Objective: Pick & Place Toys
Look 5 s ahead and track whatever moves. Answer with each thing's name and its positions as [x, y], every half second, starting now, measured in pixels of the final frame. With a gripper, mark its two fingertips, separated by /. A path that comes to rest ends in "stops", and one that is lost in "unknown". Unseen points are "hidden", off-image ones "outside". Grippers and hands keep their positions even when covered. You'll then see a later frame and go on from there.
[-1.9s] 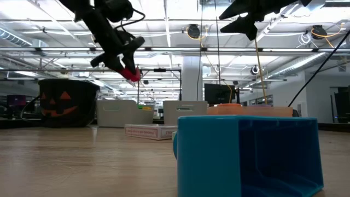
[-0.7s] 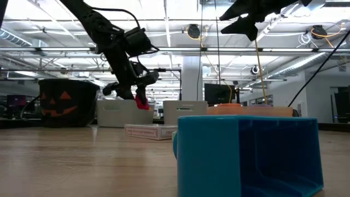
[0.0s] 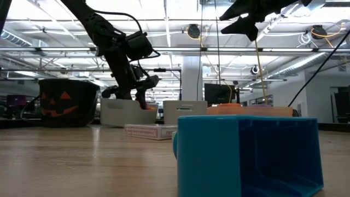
robot's left gripper: [137, 111]/[145, 110] [135, 112]/[146, 110] [139, 102]/[151, 98] [152, 49]/[159, 37] outside outside outside [88, 5]/outside [78, 21]/outside [74, 28]/[62, 1] [72, 27]/outside
robot's right gripper: [220, 20]/[222, 32] [220, 20]/[222, 32] [220, 20]/[221, 32] [219, 19]/[221, 31] [219, 17]/[221, 31] outside/[220, 13] outside outside [132, 28]/[147, 44] [137, 48]/[152, 60] [135, 46]/[158, 67]

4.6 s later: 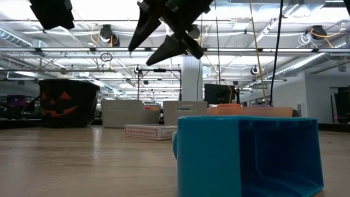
robot's left gripper: [74, 28]/[62, 1] [72, 27]/outside [72, 27]/outside [70, 27]/outside [71, 27]/outside [84, 30]/[74, 7] [132, 28]/[129, 8] [165, 56]/[169, 36] [180, 42]/[186, 19] [186, 29]/outside [187, 33]/[183, 6]
robot's right gripper: [135, 47]/[150, 59] [134, 46]/[161, 69] [135, 50]/[163, 76] [139, 68]/[167, 91] [145, 75]/[172, 93] [146, 79]/[172, 96] [183, 17]/[199, 37] [213, 4]/[222, 31] [235, 3]/[240, 35] [240, 2]/[242, 35] [241, 6]/[244, 38]

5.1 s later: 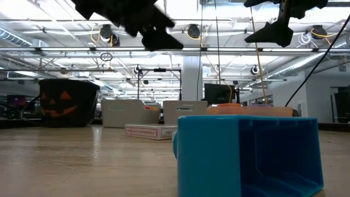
flat white box with red print: [153, 131] [153, 131] [153, 131] [153, 131] [154, 131] [153, 131] [153, 115] [157, 75] [164, 42] [171, 32] [175, 37]
robot's left gripper: [184, 42]/[176, 20] [189, 85]/[169, 81] [175, 110]/[143, 116] [172, 130]/[141, 138] [173, 130]/[148, 138] [162, 135]/[135, 139] [156, 134]/[136, 136] [163, 91]/[152, 85] [168, 51]/[165, 46] [176, 34]/[175, 28] [179, 46]/[177, 43]
robot's right gripper: [241, 6]/[244, 39] [242, 11]/[246, 43] [245, 14]/[248, 46] [246, 13]/[250, 46] [247, 17]/[251, 48] [248, 18]/[252, 49] [248, 18]/[252, 49] [245, 16]/[251, 48] [211, 0]/[221, 37] [190, 3]/[196, 39] [185, 14]/[193, 49]

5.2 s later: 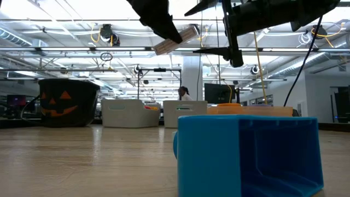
flat white box with red print: [176, 41] [171, 85] [162, 128] stops
robot's left gripper: [182, 45]/[180, 41] [181, 46]/[180, 44] [181, 46]/[180, 44] [177, 50]/[178, 46] [173, 54]/[174, 47] [158, 97]/[156, 92] [159, 85]/[166, 74] [162, 86]/[169, 69] [170, 85]/[161, 75] [171, 112]/[154, 110] [174, 121]/[155, 125]
robot's right gripper: [186, 16]/[193, 49] [187, 25]/[193, 49] [188, 30]/[191, 43] [187, 22]/[189, 33] outside/[190, 22] outside/[209, 29] outside/[241, 23] [244, 8]/[242, 31] [235, 22]/[238, 39] [231, 36]/[236, 51] [230, 36]/[235, 52]

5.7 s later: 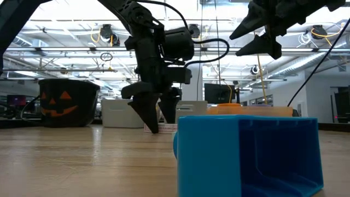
flat white box with red print: [164, 128] [164, 128] [164, 128] [164, 128] [165, 120] [165, 107] [168, 67] [173, 56] stops
robot's left gripper: [173, 126]/[157, 132] [176, 126]/[163, 130] [175, 126]/[163, 130] [174, 127]/[162, 130] [171, 127]/[161, 130] [169, 110]/[164, 111] [167, 68]/[165, 70] [173, 58]/[174, 58] [174, 57]/[174, 58] [176, 56]/[176, 56] [177, 55]/[177, 55]
robot's right gripper: [229, 37]/[235, 52] [229, 37]/[235, 52] [229, 37]/[235, 52] [229, 37]/[235, 52] [231, 32]/[236, 48] [240, 15]/[244, 33] [221, 40]/[229, 56] [192, 39]/[197, 57] [187, 44]/[192, 61] [189, 48]/[191, 56] [189, 50]/[190, 53]

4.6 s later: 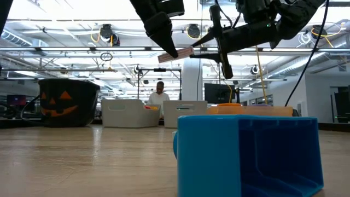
flat white box with red print: [176, 55] [176, 56] [178, 56] [181, 60] [175, 77] [176, 89] [179, 97] [178, 99] [178, 99] [179, 100] hidden
robot's left gripper: [177, 56]/[177, 56] [177, 55]/[178, 55] [176, 39]/[178, 37] [157, 6]/outside outside outside outside stops
robot's right gripper: [189, 49]/[191, 56] [189, 50]/[190, 53] [190, 49]/[191, 52] [199, 55]/[200, 58] [185, 66]/[186, 68] [187, 81]/[189, 83] [188, 91]/[190, 93] [188, 92]/[189, 94] [187, 90]/[190, 95] [186, 89]/[190, 95] [190, 92]/[195, 98]

